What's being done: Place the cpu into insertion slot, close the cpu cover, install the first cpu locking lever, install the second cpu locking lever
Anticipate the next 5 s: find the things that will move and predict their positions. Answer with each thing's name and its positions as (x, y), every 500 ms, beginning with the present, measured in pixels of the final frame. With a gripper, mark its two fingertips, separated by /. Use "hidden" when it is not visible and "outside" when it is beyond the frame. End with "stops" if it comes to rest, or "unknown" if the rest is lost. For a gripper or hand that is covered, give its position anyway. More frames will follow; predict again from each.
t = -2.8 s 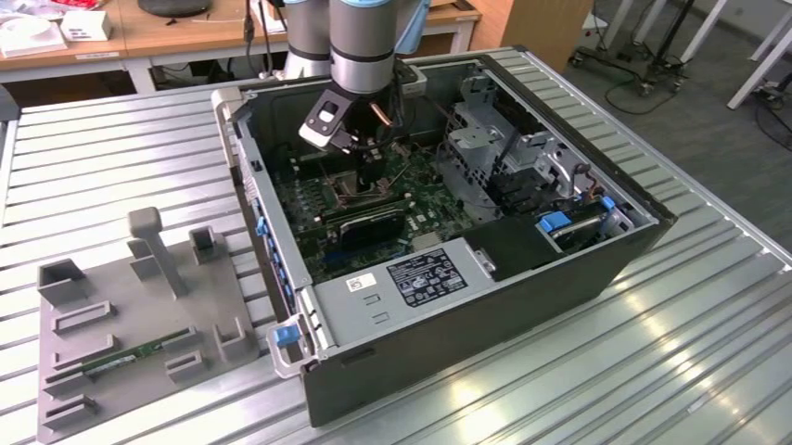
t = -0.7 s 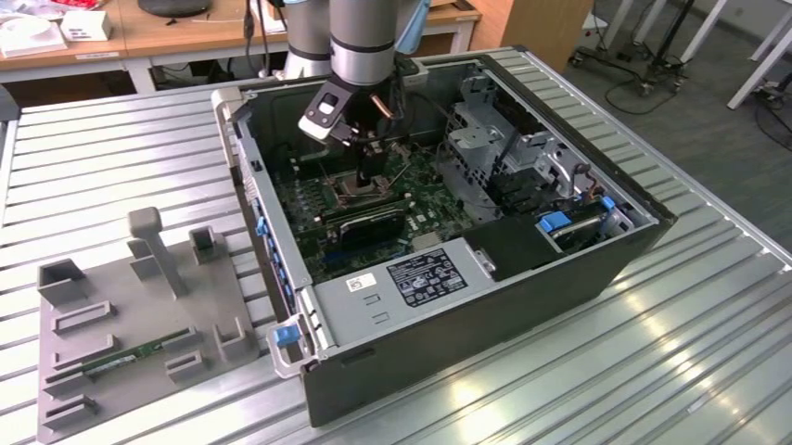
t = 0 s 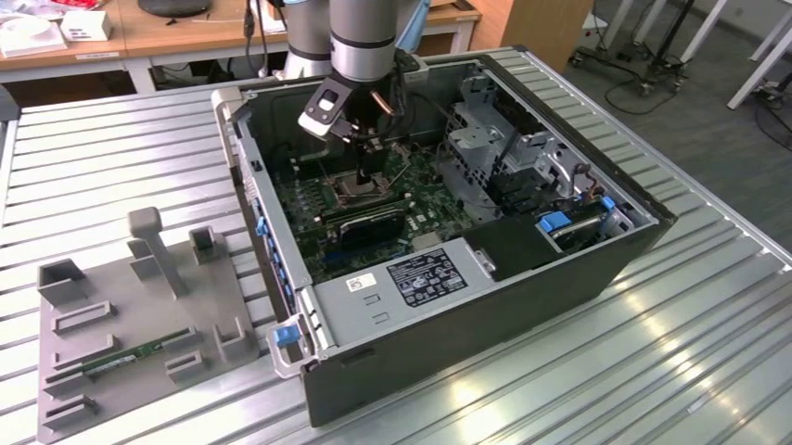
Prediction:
gripper: (365, 185)/(353, 163) (365, 184)/(353, 163) (365, 184)/(353, 163) (365, 184)/(353, 163) (362, 181)/(355, 168) (360, 176)/(358, 173) stops

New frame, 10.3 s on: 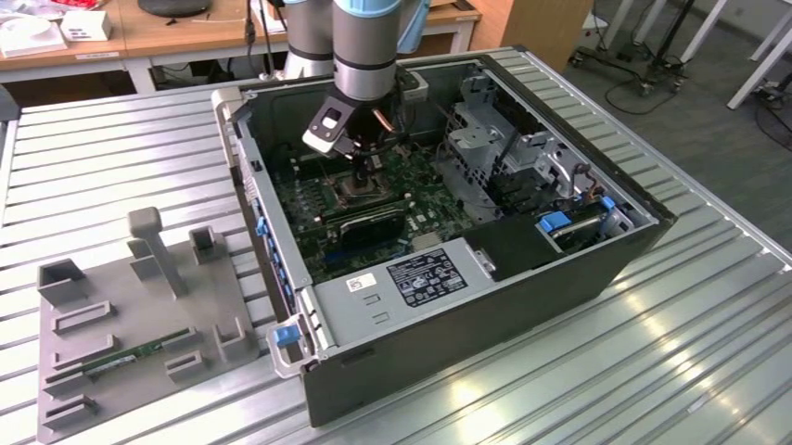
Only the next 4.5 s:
gripper: (360, 186)/(360, 185) (361, 181)/(360, 180) (361, 174)/(361, 174) (361, 169)/(361, 169) (361, 166)/(361, 166) (361, 165)/(361, 165) (361, 165)/(361, 165) (361, 165)/(361, 164) stops

